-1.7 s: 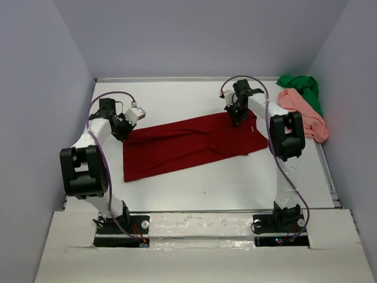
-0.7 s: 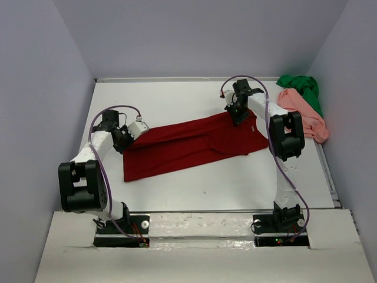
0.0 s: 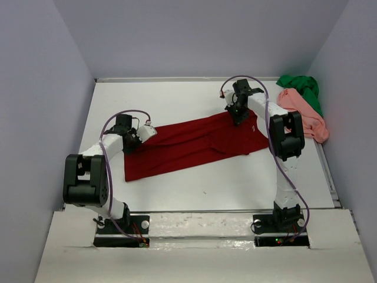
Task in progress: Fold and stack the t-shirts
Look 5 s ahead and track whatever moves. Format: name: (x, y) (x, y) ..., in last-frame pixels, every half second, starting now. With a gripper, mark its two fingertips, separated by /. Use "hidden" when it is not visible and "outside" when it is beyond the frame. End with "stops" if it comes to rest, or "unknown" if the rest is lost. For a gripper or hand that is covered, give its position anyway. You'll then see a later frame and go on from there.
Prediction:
robot's left gripper: (129, 147)/(130, 149) (123, 146)/(125, 150) (119, 136)/(122, 140) (125, 132)/(126, 133) (125, 139)/(126, 139) (125, 143)/(126, 144) (126, 142)/(128, 143) (127, 141)/(129, 142) (129, 141)/(129, 141) (128, 139)/(128, 139) (126, 136)/(126, 136)

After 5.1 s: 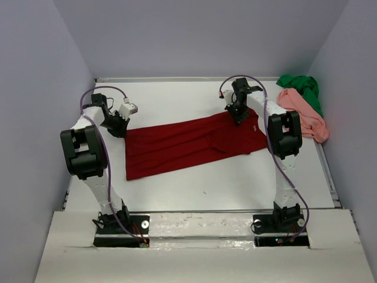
dark red t-shirt: (194, 143) (194, 143) (194, 143) (194, 142) (194, 142) (195, 142) (195, 143) (195, 143) (194, 142) (190, 139) (186, 137)
robot's left gripper: (126, 136)/(126, 136) (124, 132)/(124, 132) (125, 131)/(125, 131) (125, 129)/(125, 129) (114, 123)/(126, 135) (106, 102)/(122, 114) (132, 117)/(132, 117) (140, 135)/(140, 135) (138, 136)/(138, 136) (134, 141)/(134, 141) (151, 162)/(151, 162)
robot's right gripper: (239, 124)/(239, 124) (239, 124)/(239, 124) (239, 123)/(239, 123) (239, 123)/(239, 123) (240, 123)/(240, 123) (239, 124)/(239, 124) (245, 119)/(245, 119) (250, 136)/(250, 136) (252, 141)/(252, 141) (247, 131)/(247, 131) (234, 109)/(234, 109)

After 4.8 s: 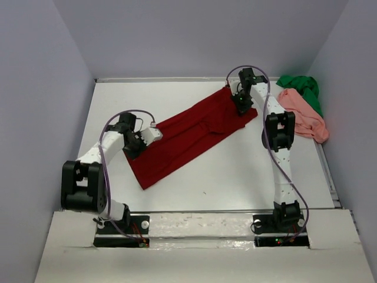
dark red t-shirt: (187, 137) (185, 137) (184, 136) (182, 135) (182, 137) (188, 148) (194, 155) (199, 157) (203, 158) stops
robot's left gripper: (138, 156)/(138, 156) (163, 163)/(163, 163) (146, 133)/(146, 133) (115, 121)/(115, 121) (113, 122)/(113, 122) (114, 122)/(114, 122) (117, 123)/(117, 123) (120, 124)/(120, 124) (122, 124)/(122, 124) (125, 126)/(125, 126) (128, 127)/(128, 127)
robot's right gripper: (239, 114)/(239, 114) (231, 105)/(231, 105) (221, 108)/(221, 108) (187, 147)/(187, 147) (183, 157)/(183, 157) (198, 170)/(198, 170) (217, 174)/(217, 174) (229, 172)/(229, 172) (225, 118)/(225, 118) (232, 110)/(232, 110) (231, 117)/(231, 117)

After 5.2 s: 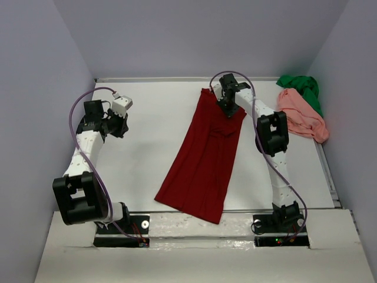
dark red t-shirt: (203, 158) (203, 148) (203, 146) (203, 144) (203, 142) (203, 141) stops
robot's left gripper: (128, 129)/(128, 129) (127, 130)/(127, 130) (125, 131)/(125, 131) (132, 130)/(132, 130) (134, 129)/(134, 129) (134, 129)/(134, 129) (134, 130)/(134, 130) (135, 123)/(147, 134) (154, 136)/(161, 146) (162, 141)/(168, 151) (166, 139)/(169, 148)
robot's right gripper: (229, 117)/(229, 117) (218, 105)/(218, 105) (210, 99)/(210, 99) (228, 91)/(228, 91) (223, 123)/(223, 123) (219, 120)/(219, 120) (221, 119)/(221, 119) (229, 109)/(235, 104) (238, 144)/(243, 139) (240, 156)/(245, 153) (235, 157)/(235, 157)

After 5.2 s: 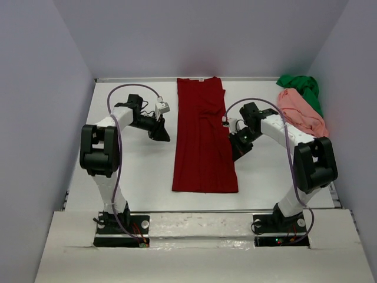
dark red t-shirt: (204, 139) (204, 139) (204, 139) (203, 139) (203, 136) (201, 130) (199, 126) stops
robot's left gripper: (170, 138)/(171, 140) (188, 136)/(188, 136) (189, 132)/(189, 132) (194, 124)/(194, 124) (196, 117)/(196, 117) (191, 110)/(191, 110) (184, 110)/(188, 113) (184, 120)/(187, 125) (174, 150)/(178, 155) (170, 151)/(176, 159) (167, 152)/(174, 161)
robot's right gripper: (233, 160)/(233, 160) (227, 171)/(227, 171) (226, 173)/(226, 173) (226, 172)/(226, 172) (226, 169)/(226, 169) (223, 159)/(223, 159) (224, 150)/(224, 150) (228, 151)/(231, 149) (232, 170)/(236, 166) stops

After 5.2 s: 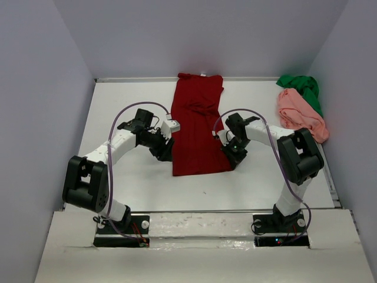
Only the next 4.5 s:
robot's left gripper: (168, 154)/(173, 160) (169, 164)/(173, 170) (172, 170)/(176, 176) (173, 172)/(177, 177) (177, 176)/(178, 176) (177, 174)/(177, 174) (174, 177)/(174, 177) (173, 176)/(173, 176) (178, 164)/(178, 164) (180, 151)/(180, 151)
robot's right gripper: (232, 169)/(233, 168) (232, 169)/(232, 168) (232, 169)/(232, 168) (232, 169)/(232, 168) (232, 169)/(232, 168) (233, 169)/(233, 168) (236, 164)/(236, 164) (243, 170)/(243, 169) (240, 159)/(240, 159) (235, 148)/(235, 148)

